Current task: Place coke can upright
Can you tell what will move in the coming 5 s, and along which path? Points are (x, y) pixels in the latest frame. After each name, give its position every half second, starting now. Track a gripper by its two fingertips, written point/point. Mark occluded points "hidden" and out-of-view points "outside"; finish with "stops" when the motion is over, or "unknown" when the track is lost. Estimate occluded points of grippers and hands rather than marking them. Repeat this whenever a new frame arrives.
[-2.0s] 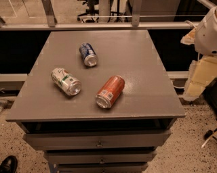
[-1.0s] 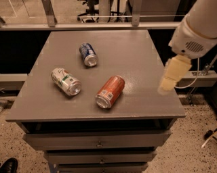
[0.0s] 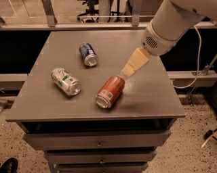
red coke can: (110, 92) (110, 92) (110, 92) (110, 92) (110, 92) (110, 92) (110, 92) (111, 90) (116, 83) (134, 77) (136, 69)
robot gripper: (122, 77)/(149, 43) (118, 75)/(149, 45) (108, 76)/(147, 53) (94, 78)/(144, 65) (88, 80)/(141, 75) (87, 82)/(138, 84) (90, 85)/(130, 93) (99, 86)/(126, 92) (106, 78)/(128, 83) (122, 71)/(145, 74) (125, 60)/(146, 66)

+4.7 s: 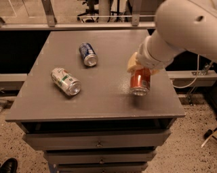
red coke can: (141, 78) (134, 65) (134, 61) (136, 61) (146, 63) (151, 60) (134, 47) (124, 47) (123, 49) (119, 58) (116, 63)
robot gripper: (129, 71)/(152, 74) (124, 55)/(143, 62) (124, 49)/(141, 57) (127, 48)/(142, 55) (140, 51)/(153, 55) (144, 50)/(158, 50) (124, 39)/(144, 35) (113, 39)/(134, 34) (112, 42)/(133, 35) (107, 52)/(127, 44) (105, 58)/(124, 49)

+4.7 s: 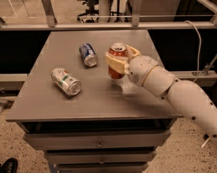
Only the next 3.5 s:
red coke can: (117, 61) (116, 64) (114, 67) (113, 70) (113, 71) stops
robot gripper: (106, 56)/(125, 47) (104, 60)/(124, 50) (103, 63)/(122, 54) (101, 66)/(120, 56) (100, 67)/(120, 55) (105, 70)/(134, 49) (117, 63)/(147, 39) (129, 55)/(155, 31)

